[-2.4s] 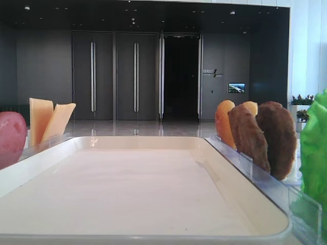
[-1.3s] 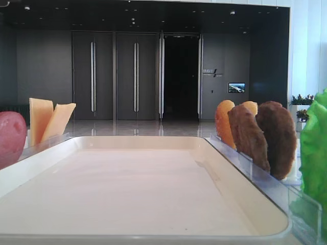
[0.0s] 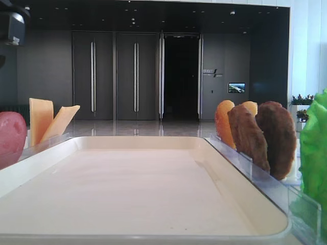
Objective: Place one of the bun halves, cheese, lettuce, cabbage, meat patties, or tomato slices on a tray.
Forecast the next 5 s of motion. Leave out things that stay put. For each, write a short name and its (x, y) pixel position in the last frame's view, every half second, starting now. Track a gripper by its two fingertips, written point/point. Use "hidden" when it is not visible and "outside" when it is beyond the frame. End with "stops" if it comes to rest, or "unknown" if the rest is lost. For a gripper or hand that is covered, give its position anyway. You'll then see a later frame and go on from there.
toasted bun half: hidden hidden hidden hidden hidden (40, 8) (102, 10) (97, 37) (106, 84) (116, 133) (112, 146)
robot's left gripper: outside outside outside outside outside outside outside (77, 25)/(87, 12) (106, 87)/(113, 75) (107, 139)/(115, 128) (104, 142)/(112, 132)

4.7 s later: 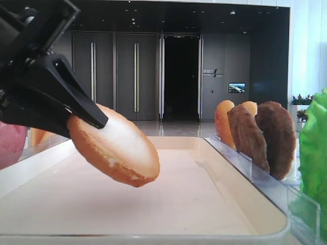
toasted bun half: (113, 144) (111, 146) (108, 148) (106, 154) (109, 165) (104, 172) (97, 183) (92, 195) (90, 199) stops
robot's left gripper: (104, 141)/(112, 132) (104, 142)/(112, 132) (99, 146)/(107, 137) (99, 151)/(107, 143) (100, 165)/(109, 156) (87, 181)/(122, 143) (44, 191)/(94, 149) (19, 144)/(67, 103) (15, 65)/(57, 24) outside outside

